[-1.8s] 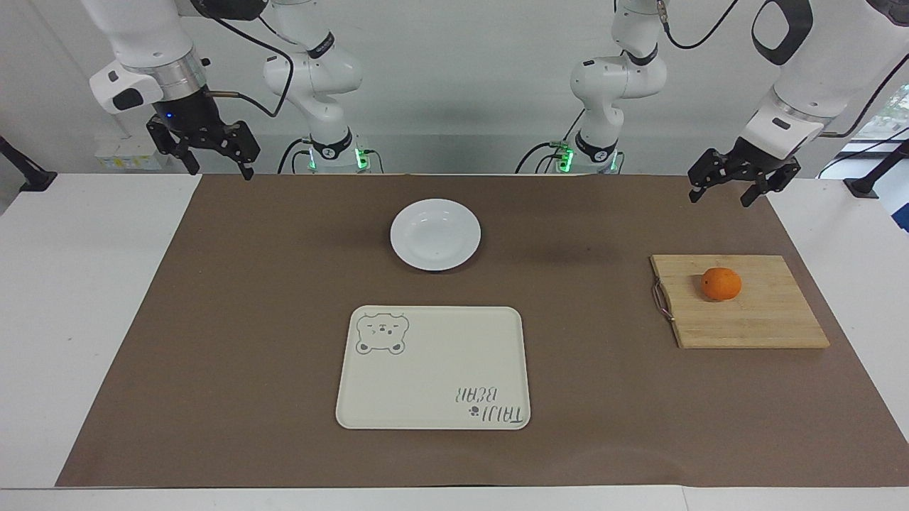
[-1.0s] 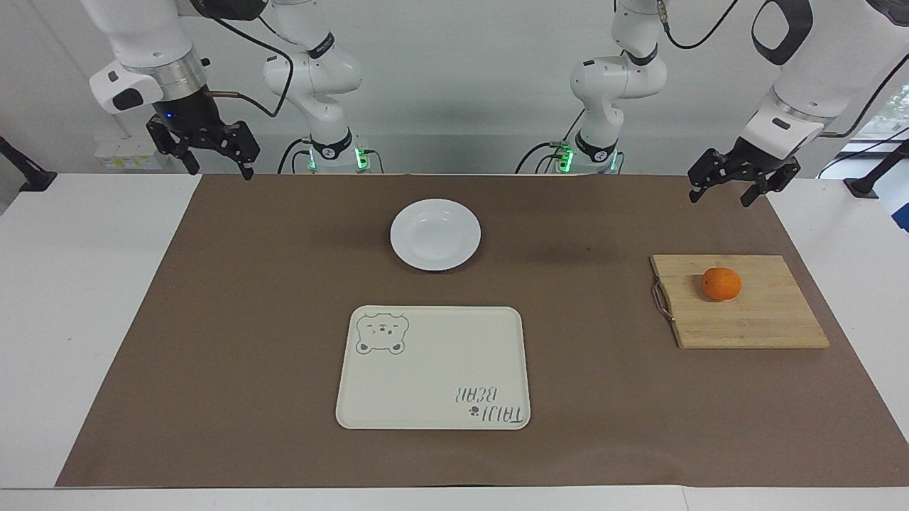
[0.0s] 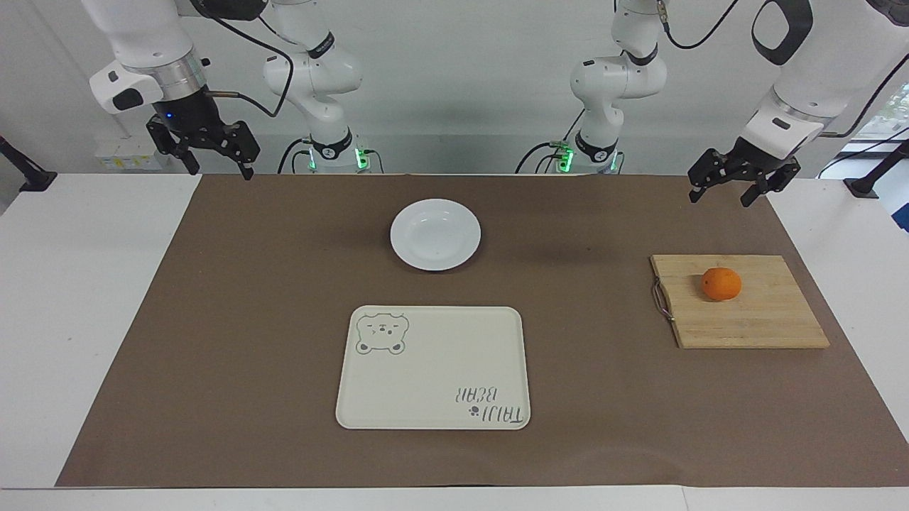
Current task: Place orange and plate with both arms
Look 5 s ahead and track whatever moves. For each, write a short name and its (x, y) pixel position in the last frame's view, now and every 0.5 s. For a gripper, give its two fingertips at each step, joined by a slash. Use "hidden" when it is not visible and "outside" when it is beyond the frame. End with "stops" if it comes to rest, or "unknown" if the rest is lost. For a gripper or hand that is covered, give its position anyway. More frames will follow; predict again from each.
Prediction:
orange: (721, 284) (721, 284) (721, 284) (721, 284) (721, 284) (722, 285) (727, 288) (726, 273) (670, 265) (611, 256) (543, 232)
robot's left gripper: (696, 199)/(743, 203) (716, 202)/(763, 205) (748, 226)/(795, 232) (731, 253)/(775, 259) (705, 275)/(743, 280) (701, 286)/(732, 290) (707, 291)/(736, 292) (709, 281)/(739, 279) (648, 271)/(678, 263) (548, 249)/(579, 243) (465, 214)/(495, 215)

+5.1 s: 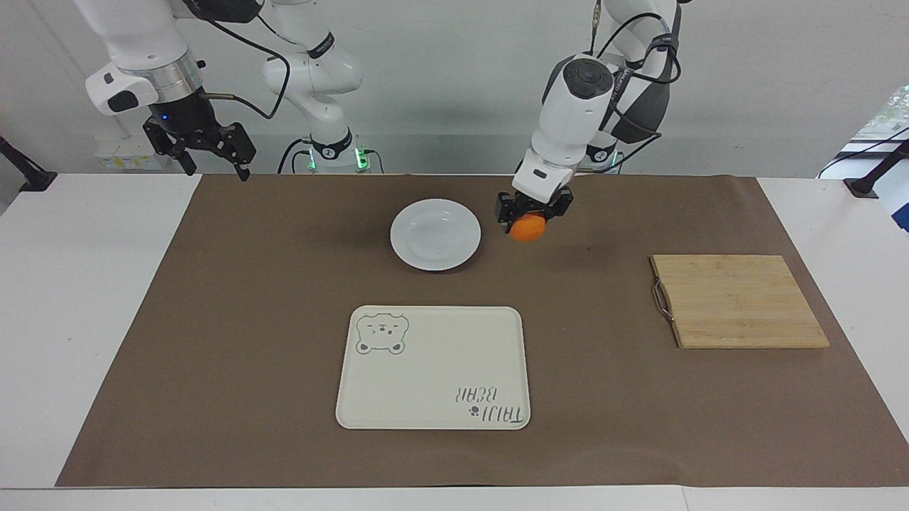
orange: (527, 226) (444, 205) (431, 224) (429, 219) (428, 219) (428, 219) (430, 218) (435, 224) (449, 261) (448, 290) (444, 345)
white plate: (436, 234) (436, 234) (436, 234) (436, 234) (436, 234) (436, 234) (438, 234) (439, 235) (441, 245) (448, 273) (448, 326)
robot's left gripper: (450, 210)/(479, 212) (420, 208)/(446, 210) (414, 225)/(447, 227) (470, 241)/(507, 239) (581, 279)/(619, 278) (669, 255)/(712, 254) (685, 209)/(732, 211) (690, 206)/(737, 206) stops
robot's right gripper: (196, 173)/(246, 178) (227, 194)/(272, 193) (280, 223)/(317, 217) (328, 233)/(355, 223) (362, 239)/(382, 226) (386, 242)/(404, 230) (399, 241)/(409, 235) (405, 239)/(406, 239) (405, 249)/(406, 249) (407, 278)/(408, 277) (400, 332)/(401, 331)

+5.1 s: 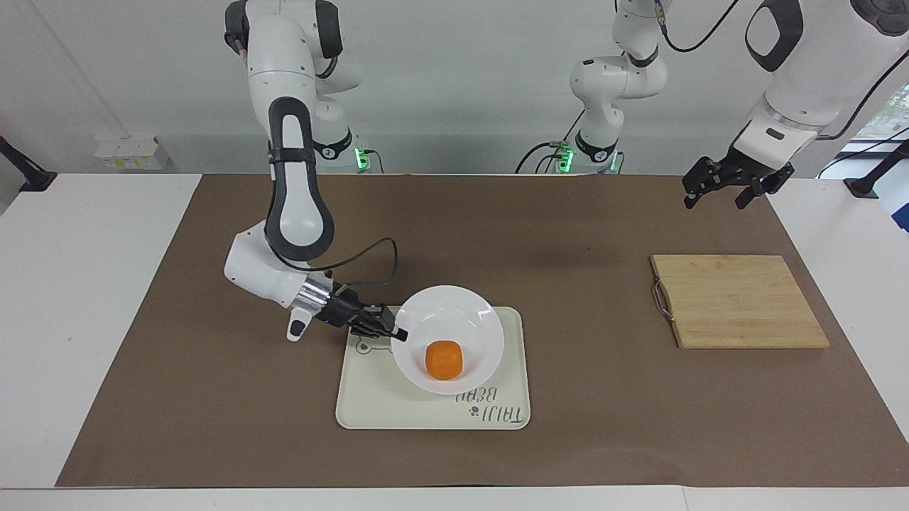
robot's right gripper: (403, 338)/(404, 337) (403, 342)/(404, 342) (392, 344)/(394, 343) (369, 348)/(394, 338) (313, 334)/(351, 325) (273, 287)/(313, 285) (210, 238)/(254, 239) (197, 195)/(244, 197) (190, 177)/(242, 179) (193, 177)/(245, 180) (188, 166)/(240, 169)

